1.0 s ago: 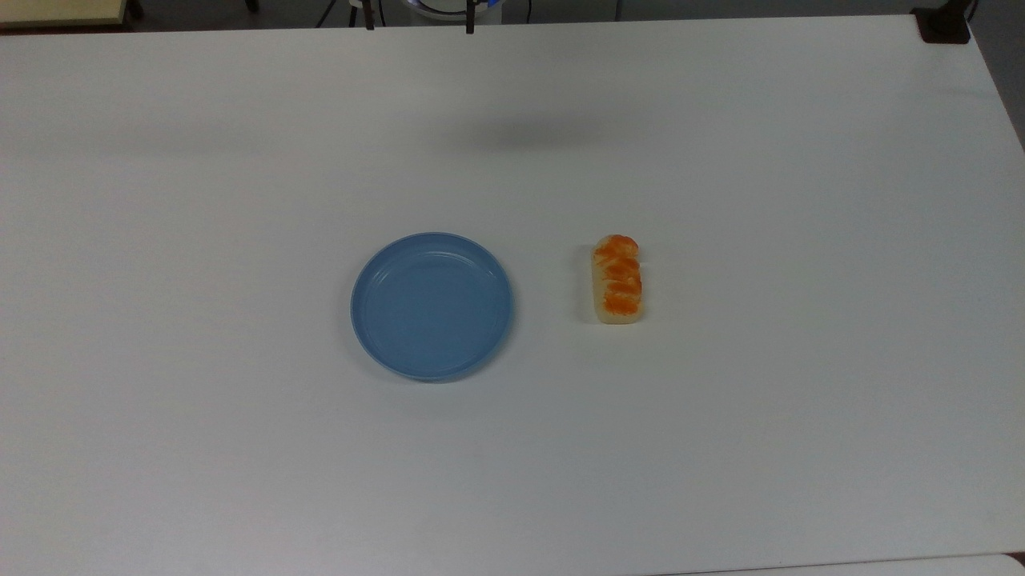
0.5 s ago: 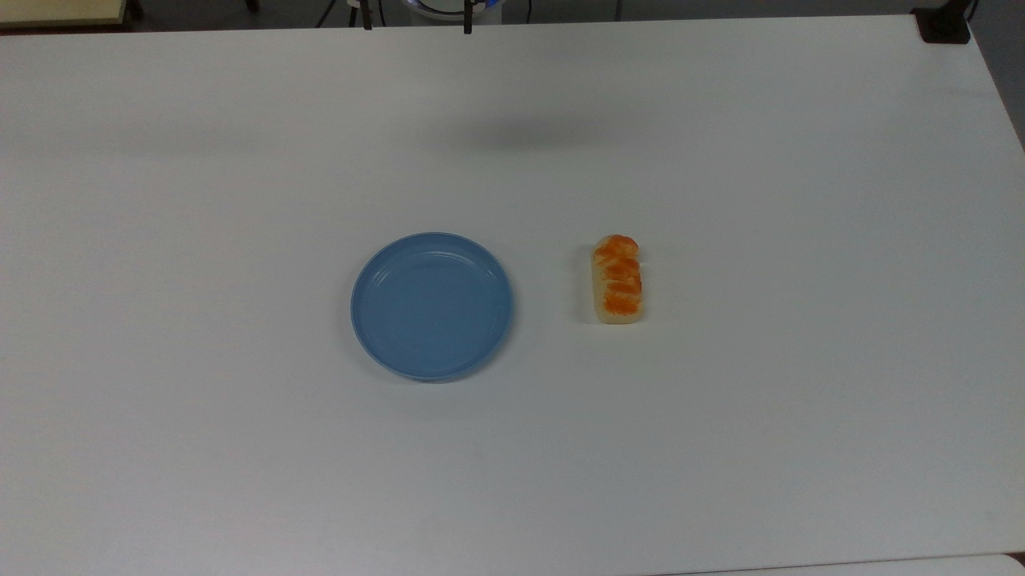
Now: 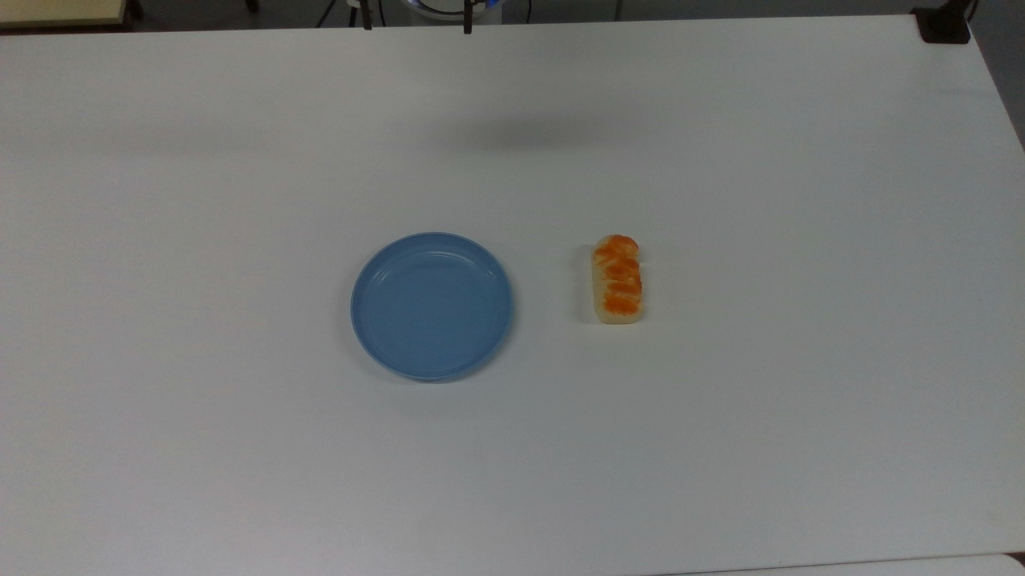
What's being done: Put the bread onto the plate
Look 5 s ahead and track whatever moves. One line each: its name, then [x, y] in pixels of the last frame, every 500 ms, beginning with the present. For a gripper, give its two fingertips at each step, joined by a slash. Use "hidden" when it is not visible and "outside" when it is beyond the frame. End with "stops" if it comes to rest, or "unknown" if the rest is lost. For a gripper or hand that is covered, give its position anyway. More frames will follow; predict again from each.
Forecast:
toasted bread roll: [618, 280] [618, 280] [618, 280] [618, 280] [618, 280] [618, 280] [618, 280] [621, 286] [578, 275] [432, 277] [432, 288]
black two-finger gripper: [368, 29]/[468, 34] [391, 37]/[489, 38] [491, 82]/[588, 85] [562, 182]/[647, 184] [568, 253]/[646, 253] [578, 271]/[653, 271] [587, 285]/[642, 285] [600, 290]/[639, 285] [557, 281]/[600, 275] [412, 277]/[453, 274] [413, 290]/[452, 287]

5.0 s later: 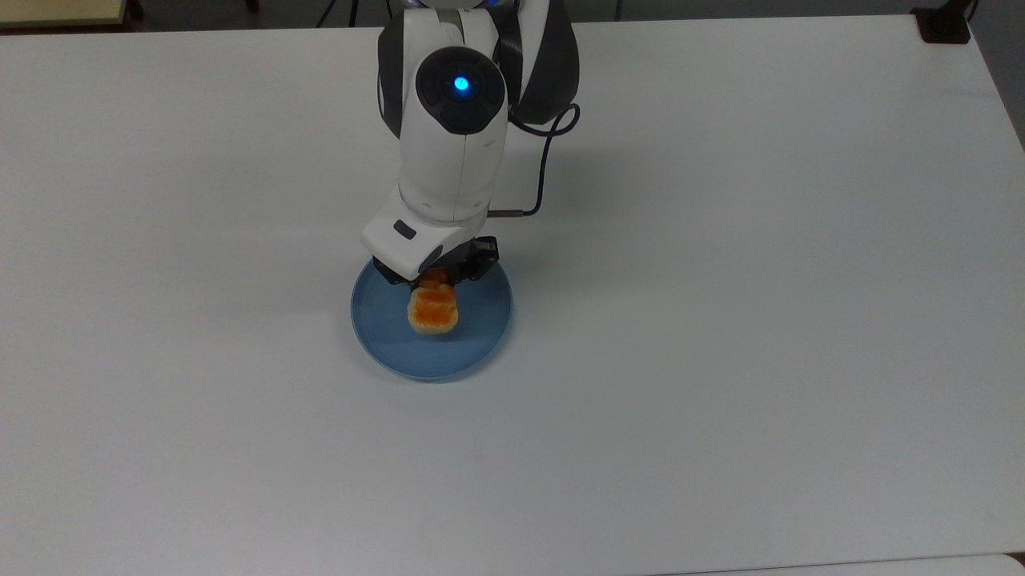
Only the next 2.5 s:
black two-finger gripper: [413, 290]/[452, 286] [412, 307]/[458, 302] [393, 305]/[469, 302] [379, 261]/[463, 262] [360, 136]/[459, 142] [359, 83]/[460, 90]

